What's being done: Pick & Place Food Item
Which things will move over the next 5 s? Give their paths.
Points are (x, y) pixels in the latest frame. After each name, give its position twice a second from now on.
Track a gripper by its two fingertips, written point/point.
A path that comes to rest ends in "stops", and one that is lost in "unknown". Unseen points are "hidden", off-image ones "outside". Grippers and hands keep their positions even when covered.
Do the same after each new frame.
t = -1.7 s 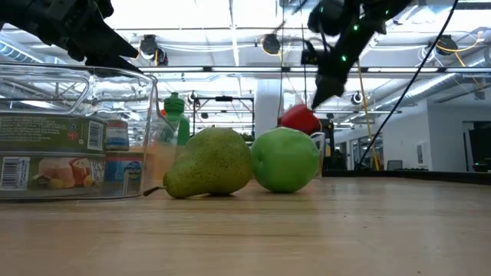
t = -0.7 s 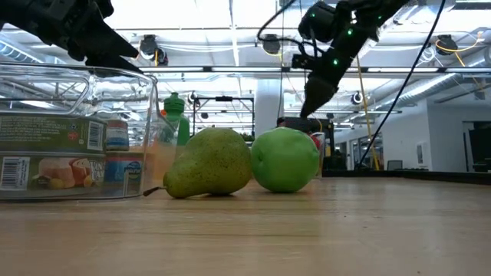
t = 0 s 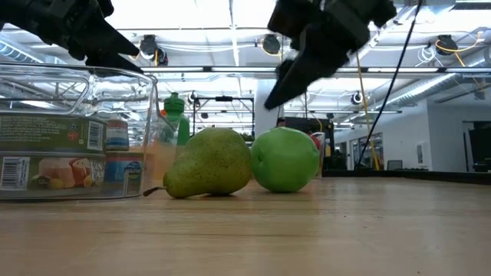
green apple: (285, 159) (287, 146) (281, 112) (269, 94) (270, 131) (273, 134) (275, 127) (273, 127) (273, 130) (274, 134) (271, 140)
robot's right gripper: (277, 97)/(266, 110) (289, 162)/(272, 161) (272, 78)/(269, 86) (257, 82)/(267, 84) (263, 132)/(276, 130) (265, 120)/(279, 120) (267, 119)/(283, 120) (265, 116)/(282, 122) (261, 113)/(275, 122) (269, 126)/(283, 125) (264, 127)/(278, 133)

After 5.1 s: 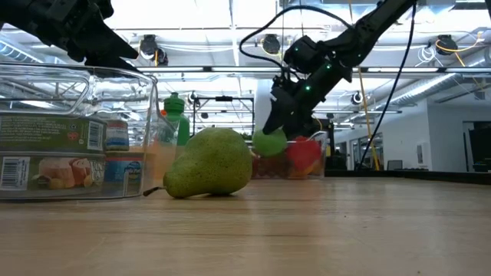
green apple: (270, 142) (272, 149) (272, 150) (272, 150) (272, 150) (272, 150) (272, 150) (272, 150) (271, 154) stops
green pear: (209, 163) (209, 163) (209, 163) (217, 154) (224, 145) (232, 136) (239, 74) (251, 122) (252, 134) (253, 144) (253, 144)
robot's left gripper: (143, 75)/(138, 56) (143, 76)/(138, 57) (144, 75)/(138, 56) (143, 77)/(139, 55) (140, 81)/(137, 58) (140, 81)/(137, 59) (141, 80)/(137, 59) (141, 80)/(137, 60) (146, 89)/(143, 72) (147, 89)/(144, 72) (130, 58)/(117, 33)
robot's right gripper: (267, 130)/(280, 136) (267, 102)/(279, 111) (241, 51)/(235, 69) (198, 108)/(201, 117) (216, 162)/(212, 157) (226, 122)/(223, 125) (235, 60)/(242, 65) (246, 110)/(258, 109) (247, 137)/(259, 134) (244, 111)/(259, 111) (277, 68)/(289, 71)

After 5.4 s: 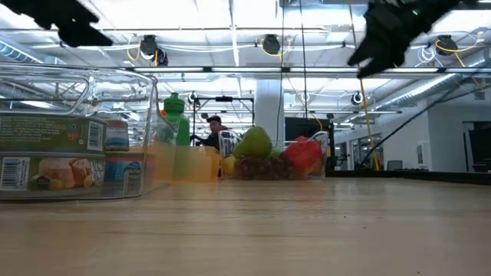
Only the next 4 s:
robot's left gripper: (116, 45)/(101, 24) (137, 58)/(120, 33) (126, 66)/(107, 40) (125, 72)/(105, 51) stops
robot's right gripper: (348, 61)/(358, 73) (354, 49)/(351, 69) (377, 47)/(364, 69) (379, 91)/(366, 105) stops

